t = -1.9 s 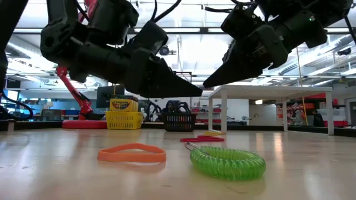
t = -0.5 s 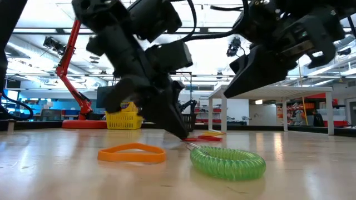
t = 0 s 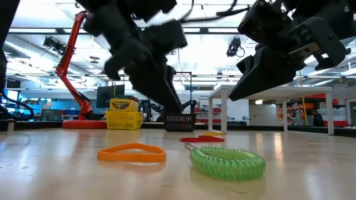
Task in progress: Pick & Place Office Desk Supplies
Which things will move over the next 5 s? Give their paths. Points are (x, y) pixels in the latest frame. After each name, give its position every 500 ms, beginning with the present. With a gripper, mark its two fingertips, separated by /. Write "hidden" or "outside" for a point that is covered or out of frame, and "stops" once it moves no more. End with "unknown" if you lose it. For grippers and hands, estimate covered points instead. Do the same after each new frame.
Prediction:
red rubber band: (202, 139) (202, 139) (202, 139) (197, 139) (194, 139) (183, 132) (166, 121) hidden hidden hidden hidden
robot's left gripper: (182, 111)/(180, 111) (192, 137)/(190, 138) (188, 143)/(185, 145) (188, 142)/(185, 144) (190, 135)/(184, 135) (175, 147)/(174, 147) (142, 99)/(142, 99) (26, 7)/(26, 7) outside outside outside
robot's right gripper: (232, 97)/(231, 97) (234, 99)/(233, 99) (236, 99)/(235, 99) (264, 108)/(264, 108) (263, 108)/(262, 108) (260, 102)/(259, 102) (260, 102)/(259, 102) (258, 100)/(257, 100) (256, 97)/(256, 97) stops

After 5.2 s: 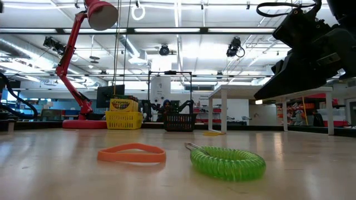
Crayola washable crayon box: hidden hidden hidden hidden hidden hidden hidden (193, 99) (177, 105) (169, 107) (167, 108)
robot's left gripper: outside (15, 70)/(2, 66) (147, 53)/(146, 53) (145, 54)/(144, 54) (145, 55)/(145, 54) (145, 54)/(145, 54) (155, 75)/(155, 75) (147, 74)/(147, 73) (153, 75)/(152, 68) (158, 77)/(157, 69) (160, 79)/(160, 75)
robot's right gripper: (256, 96)/(255, 97) (256, 96)/(256, 97) (334, 94)/(328, 96) outside outside outside (333, 68)/(332, 68) (207, 74)/(207, 73) (171, 80)/(171, 80) (169, 81)/(168, 80) (165, 81)/(165, 80)

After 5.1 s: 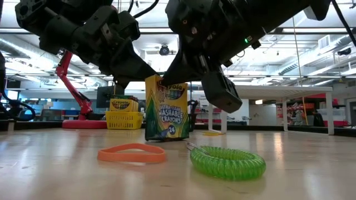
Crayola washable crayon box: (167, 108) (160, 90) (150, 86) (139, 85) (137, 87) (139, 89) (135, 92) (129, 94) (128, 99) (125, 108) (121, 118)
robot's left gripper: (159, 78)/(159, 77) (156, 64)/(156, 64) (130, 67)/(130, 67) (130, 70)/(130, 70) (134, 76)/(134, 76) (130, 85)/(130, 85) (134, 71)/(134, 71) (126, 81)/(126, 81) (123, 83)/(123, 83) (120, 85)/(121, 87) (121, 87)/(121, 87)
robot's right gripper: (164, 81)/(164, 81) (186, 47)/(189, 33) (183, 44)/(184, 41) (182, 44)/(182, 43) (180, 46)/(181, 45) (178, 47)/(179, 46) (179, 47)/(179, 46) (179, 48)/(179, 48) (179, 54)/(179, 53) stops

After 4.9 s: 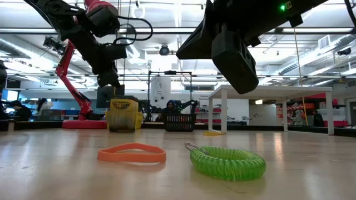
Crayola washable crayon box: (122, 116) (120, 127) (120, 127) (124, 127) (126, 127) (127, 127) (130, 125) (128, 113) (119, 99) (118, 96) (120, 96)
robot's left gripper: (120, 88)/(120, 88) (117, 95)/(115, 97) (113, 113)/(108, 124) (118, 116)/(117, 121) (121, 91)/(121, 92) (114, 115)/(109, 128) (117, 120)/(116, 124) (120, 98)/(120, 98) (108, 90)/(108, 90) (109, 86)/(109, 86) (114, 82)/(114, 82)

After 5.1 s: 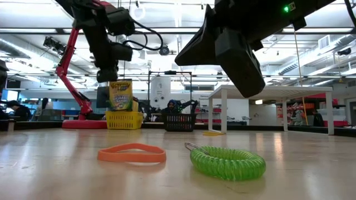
Crayola washable crayon box: (121, 96) (124, 97) (124, 97) (123, 97) (123, 100) (123, 103) (124, 105) stops
robot's left gripper: (115, 84)/(115, 84) (116, 86)/(116, 87) (116, 87)/(116, 90) (116, 85)/(116, 85) (113, 89)/(113, 89) (116, 92)/(116, 92) (113, 98)/(113, 98) (115, 102)/(115, 102) (119, 90)/(118, 96) (118, 78)/(118, 83) (126, 61)/(125, 61)
robot's right gripper: (178, 60)/(178, 59) (178, 61)/(178, 60) (178, 61)/(178, 60) (178, 61)/(178, 60) (178, 61)/(178, 60) (178, 61)/(178, 60) (177, 62)/(177, 61) (177, 62)/(177, 61) (176, 62)/(176, 61) (183, 54)/(183, 53) (201, 74)/(201, 74)

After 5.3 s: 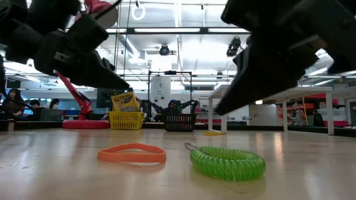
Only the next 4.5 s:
orange rubber band: (132, 153) (132, 153) (132, 153) (89, 146) hidden hidden hidden hidden hidden hidden
robot's left gripper: (127, 86)/(127, 86) (141, 124)/(132, 122) (145, 152)/(137, 152) (103, 136)/(102, 136) outside outside outside (41, 23)/(37, 21) (141, 48)/(140, 48) (134, 70)/(133, 70)
robot's right gripper: (218, 111)/(218, 110) (249, 122)/(249, 121) (247, 120)/(246, 120) (244, 118)/(244, 117) (240, 115)/(240, 114) (239, 113)/(239, 113) (239, 114)/(239, 113) (239, 114)/(239, 113) (242, 117)/(241, 116) (260, 97)/(232, 95)

